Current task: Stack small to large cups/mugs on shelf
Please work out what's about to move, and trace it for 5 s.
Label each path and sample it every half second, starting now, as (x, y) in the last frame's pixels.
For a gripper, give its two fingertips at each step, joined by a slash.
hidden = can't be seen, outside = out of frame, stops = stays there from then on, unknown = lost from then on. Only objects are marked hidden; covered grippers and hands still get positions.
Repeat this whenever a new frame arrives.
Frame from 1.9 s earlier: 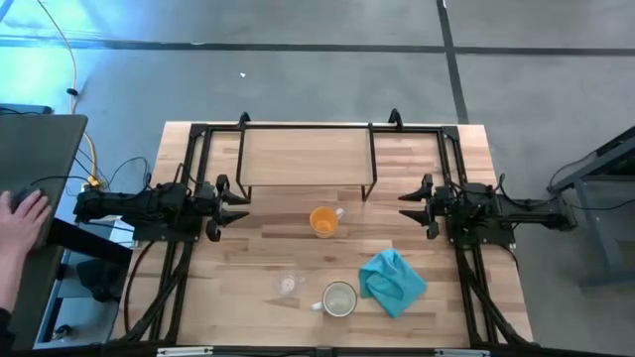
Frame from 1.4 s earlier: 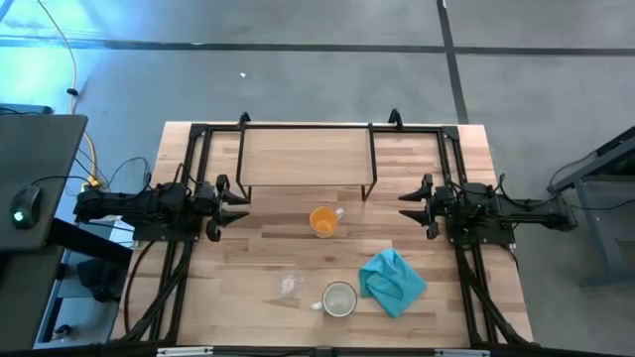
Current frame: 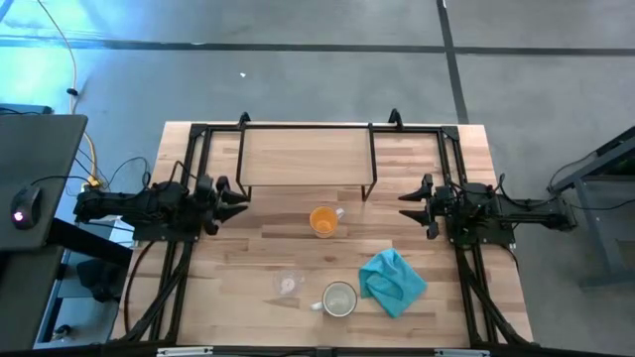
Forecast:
robot's left gripper: (249, 199)/(248, 206) (249, 194)/(248, 199) (249, 194)/(248, 201) (251, 200)/(249, 206) (251, 200)/(249, 206) (251, 204)/(249, 210) (250, 212)/(247, 218) stops
robot's right gripper: (398, 211)/(397, 199) (401, 206)/(399, 198) (401, 198)/(399, 195) (394, 218)/(390, 216) (365, 243)/(361, 232) (353, 261)/(353, 249) (335, 269)/(336, 258) (330, 270)/(331, 259) (326, 265)/(327, 254) (336, 272)/(339, 261) (336, 270)/(339, 259)

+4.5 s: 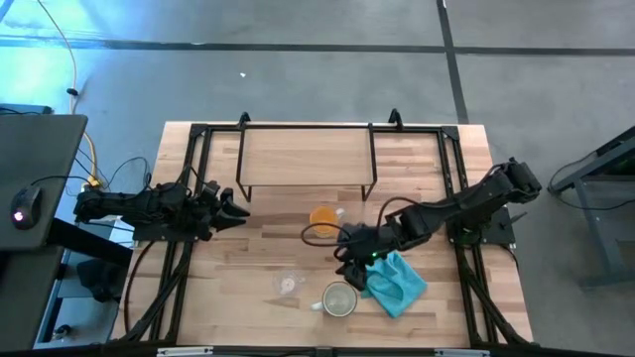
robot's right gripper: (336, 272)/(339, 261) (336, 270)/(339, 259) (335, 270)/(338, 259) (335, 270)/(338, 259) (336, 271)/(339, 261) (338, 278)/(342, 267) (343, 288)/(348, 278) (347, 285)/(353, 275) (348, 289)/(353, 279) (342, 293)/(346, 282) (342, 292)/(346, 282)

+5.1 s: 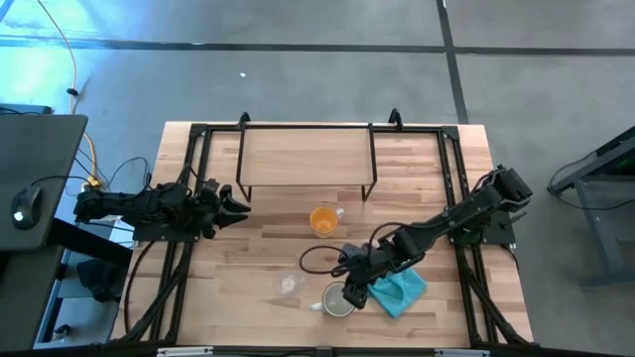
large white mug: (338, 298) (338, 298) (338, 298) (338, 298) (338, 298) (338, 298) (338, 299) (334, 294) (334, 267) (336, 230) (341, 190)
robot's right gripper: (343, 291)/(347, 281) (346, 290)/(350, 280) (349, 289)/(354, 279) (347, 293)/(352, 284) (345, 291)/(351, 282) (345, 292)/(350, 284) (348, 288)/(348, 288) (343, 282)/(343, 282) (344, 256)/(344, 256) (350, 216)/(350, 216) (354, 175)/(354, 175)

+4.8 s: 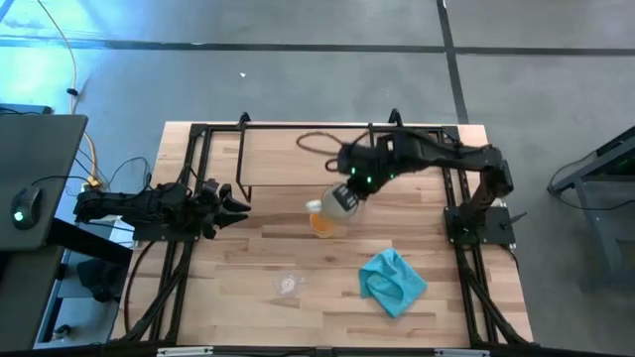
large white mug: (339, 204) (344, 170) (351, 152) (353, 149) (351, 150) (351, 151) (350, 150) (349, 150) (348, 151) stops
robot's right gripper: (351, 190)/(351, 190) (358, 158)/(358, 158) (364, 138)/(364, 138) (366, 136)/(366, 136) (361, 137)/(361, 137) (361, 136)/(361, 136) (361, 136)/(361, 136) (354, 132)/(354, 132) (355, 134)/(355, 134) (355, 137)/(355, 137) (357, 141)/(357, 141)

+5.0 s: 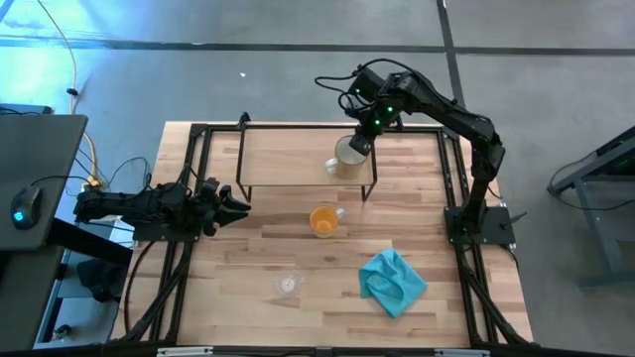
robot's right gripper: (357, 141)/(357, 141) (354, 138)/(354, 137) (354, 138)/(355, 137) (354, 135)/(355, 134) (353, 135)/(354, 133) (353, 136)/(354, 134) (353, 135)/(355, 133) (353, 135)/(355, 133) (351, 132)/(355, 128) (348, 132)/(352, 127) (344, 127)/(347, 123)

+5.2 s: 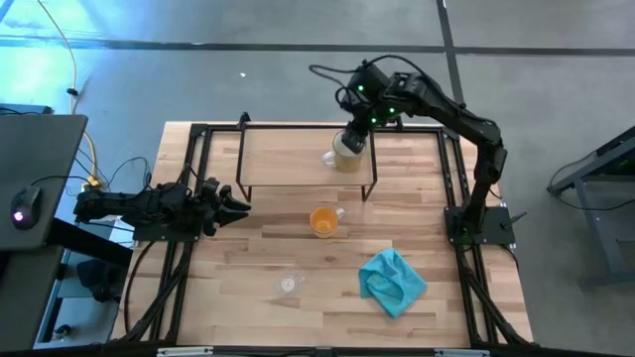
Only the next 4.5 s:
robot's right gripper: (343, 138)/(346, 133) (340, 149)/(342, 143) (340, 152)/(343, 146) (338, 156)/(340, 150) (340, 159)/(342, 153) (343, 159)/(344, 156) (349, 160)/(349, 160) (353, 162)/(353, 162) (354, 163)/(354, 163) (351, 158)/(352, 153)

